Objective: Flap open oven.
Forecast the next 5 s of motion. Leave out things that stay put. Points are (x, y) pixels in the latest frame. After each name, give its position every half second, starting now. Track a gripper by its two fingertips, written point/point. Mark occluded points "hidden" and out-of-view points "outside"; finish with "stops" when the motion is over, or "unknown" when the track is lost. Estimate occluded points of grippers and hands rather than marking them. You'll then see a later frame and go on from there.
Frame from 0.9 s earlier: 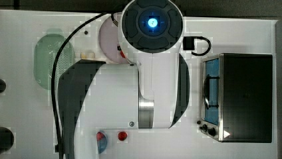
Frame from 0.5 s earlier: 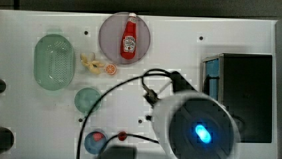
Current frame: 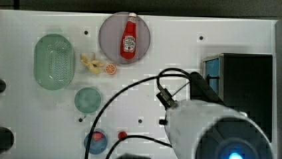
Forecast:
blue oven door with black handle: (212, 91) (212, 91) (212, 91) (212, 91) (212, 91) (212, 91) (212, 91) (206, 91) (197, 90) (189, 90) (186, 90)
gripper: (182, 121)/(168, 103) (176, 114)/(169, 106) (201, 101)/(192, 96) (225, 99)/(217, 97) (227, 100)/(219, 98) (222, 97)/(214, 96) (220, 96)/(212, 95) (208, 93)/(201, 93) (189, 91)/(182, 92) (175, 92)/(170, 92) (171, 94)/(166, 94)

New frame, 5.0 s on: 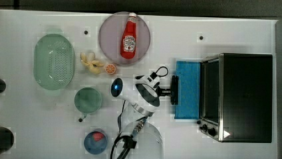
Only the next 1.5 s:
gripper: (171, 94)/(166, 94) (163, 84)/(158, 81) (154, 82)/(149, 76) (158, 100)/(152, 93)

